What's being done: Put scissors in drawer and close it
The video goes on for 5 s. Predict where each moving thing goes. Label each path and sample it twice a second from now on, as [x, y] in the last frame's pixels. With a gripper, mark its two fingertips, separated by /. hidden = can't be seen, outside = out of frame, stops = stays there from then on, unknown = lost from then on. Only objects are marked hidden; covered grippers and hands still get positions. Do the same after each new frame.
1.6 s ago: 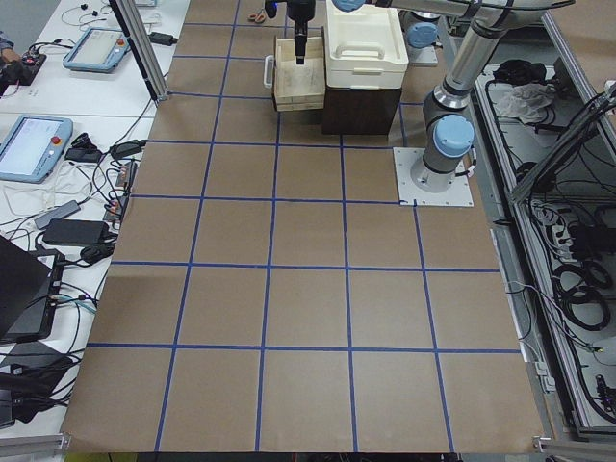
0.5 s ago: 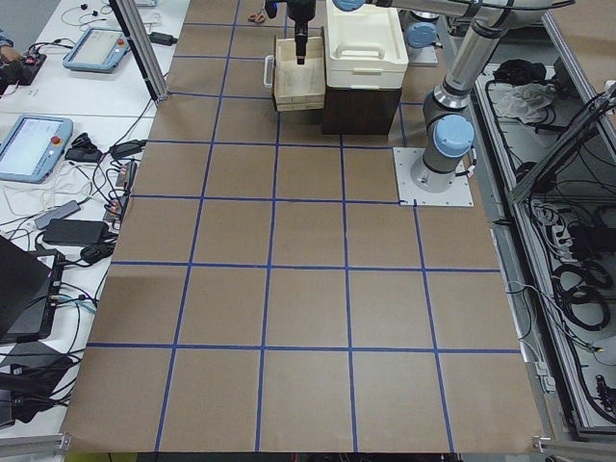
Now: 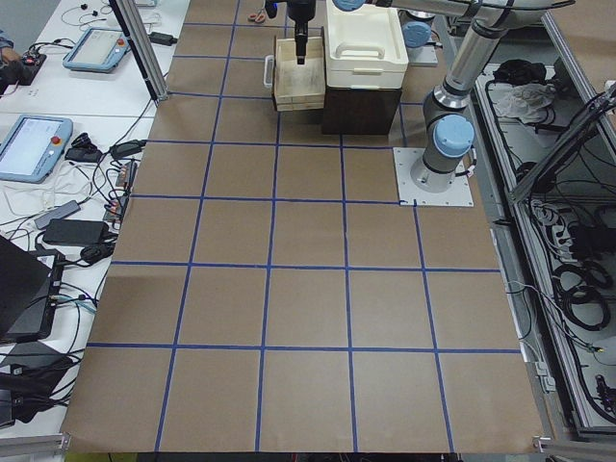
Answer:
robot's right gripper: outside outside outside outside outside outside outside [272, 2]/outside [271, 8]/[253, 6] [271, 12]/[254, 10] [272, 13]/[256, 12]

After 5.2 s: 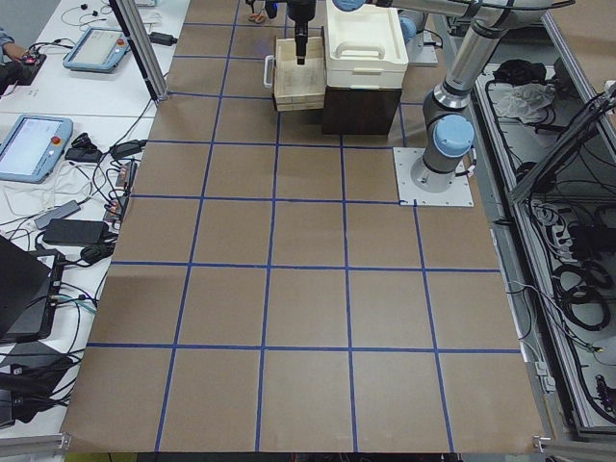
orange-handled scissors: [258, 15] [259, 14] [260, 12] [259, 7] [262, 5] [271, 15] [280, 25] [288, 37] [296, 54] [301, 66] [301, 72]
robot's right gripper: [273, 13]/[256, 12] [272, 13]/[258, 12] [270, 13]/[263, 13] [268, 1]/[261, 1] outside outside [286, 18]/[277, 18] [300, 40]/[291, 41] [307, 56]/[298, 56] [309, 63]/[300, 63] [311, 61]/[295, 62]

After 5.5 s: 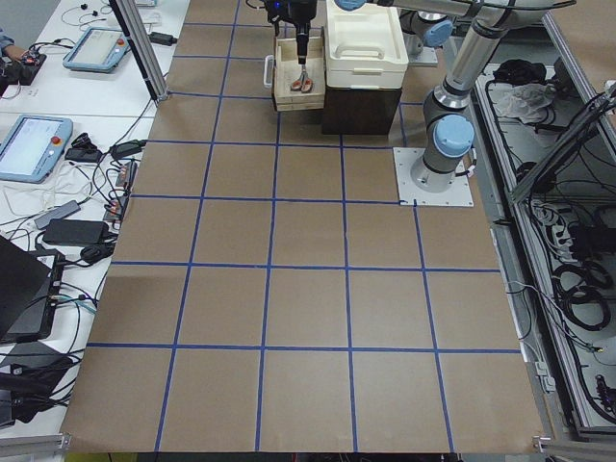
robot's left gripper: [302, 64]/[303, 45] [302, 64]/[303, 45] [303, 64]/[303, 45] [305, 64]/[306, 45] [305, 64]/[305, 45] [291, 67]/[289, 47] [260, 67]/[262, 48] [239, 70]/[242, 53] [237, 82]/[240, 65] [256, 88]/[257, 71] [271, 86]/[271, 70]
robot's right gripper: [298, 35]/[278, 27] [286, 6]/outside outside outside outside outside outside stops

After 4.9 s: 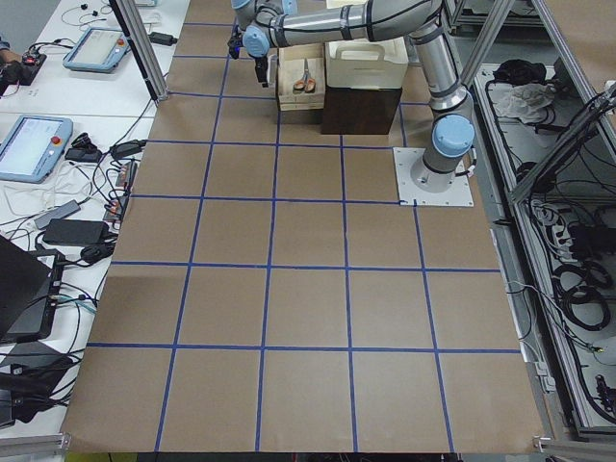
wooden drawer with white handle: [302, 73] [315, 72] [327, 72] [338, 71] [342, 71] stops
robot's left gripper: [269, 86]/[270, 70] [283, 89]/[283, 74] [296, 91]/[295, 76] [308, 89]/[307, 74] [319, 87]/[318, 71] [308, 83]/[308, 67] [285, 61]/[287, 44] [288, 59]/[290, 40] [291, 65]/[291, 45] stops

